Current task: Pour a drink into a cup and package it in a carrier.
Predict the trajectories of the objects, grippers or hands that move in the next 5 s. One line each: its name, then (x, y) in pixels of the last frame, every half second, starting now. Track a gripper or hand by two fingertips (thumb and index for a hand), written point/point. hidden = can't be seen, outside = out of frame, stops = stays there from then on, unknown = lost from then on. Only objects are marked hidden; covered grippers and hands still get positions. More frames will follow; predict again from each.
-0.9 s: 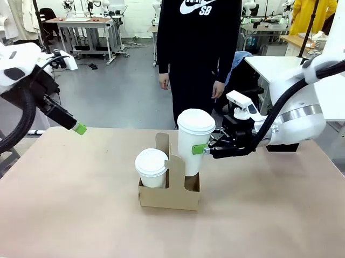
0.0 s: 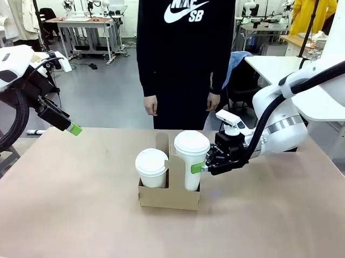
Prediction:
white lidded paper cup: (191, 163) (190, 171) (190, 176) (190, 178) (190, 178) (190, 178) (190, 178) (190, 178) (190, 178) (190, 178) (192, 164)
white lidded paper cup: (154, 175) (154, 175) (155, 174) (156, 174) (156, 174) (156, 174) (156, 174) (156, 174) (156, 174) (156, 174) (157, 161)
brown cardboard cup carrier: (169, 177) (170, 178) (170, 178) (171, 178) (171, 178) (171, 178) (171, 178) (171, 178) (171, 178) (171, 178) (172, 167)
hand on the left: (155, 112)/(155, 116) (144, 121)/(143, 124) (141, 127)/(138, 130) (149, 127)/(146, 130) (173, 128)/(170, 131) (170, 128)/(167, 131) (165, 128)/(161, 131) (163, 128)/(160, 131) (173, 121)/(171, 124) (181, 136)/(172, 142) (182, 135)/(175, 143)
hand on the right: (208, 108)/(208, 111) (207, 115)/(207, 117) (209, 121)/(210, 123) (216, 126)/(219, 128) outside (235, 129)/(238, 132) (229, 129)/(232, 132) (226, 129)/(229, 132) (226, 129)/(229, 131) (225, 122)/(225, 125) (215, 112)/(214, 115)
robot's right gripper: (179, 156)/(190, 169) (177, 166)/(190, 179) (178, 170)/(193, 185) (181, 168)/(197, 184) (200, 159)/(214, 176) (257, 152)/(262, 165) (300, 143)/(296, 150) stops

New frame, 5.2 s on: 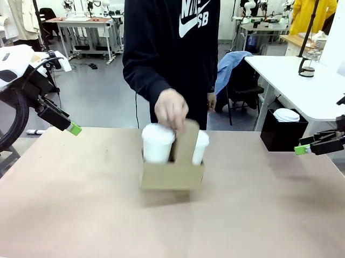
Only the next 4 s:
white lidded paper cup: (192, 155) (228, 89) (263, 67) (307, 66) hidden hidden hidden hidden hidden
white lidded paper cup: (157, 152) (217, 93) (271, 71) (295, 65) (304, 65) (311, 67) (316, 68) stops
brown cardboard cup carrier: (173, 160) (222, 95) (266, 74) (300, 68) (311, 68) (317, 69) (322, 69) stops
hand on the left: (184, 124)/(180, 132) (234, 63)/(229, 69) (279, 46)/(275, 52) (318, 42)/(315, 48) (319, 50)/(316, 56) (310, 62)/(307, 67) (263, 96)/(257, 99) (243, 105)/(249, 107) (310, 65)/(316, 64)

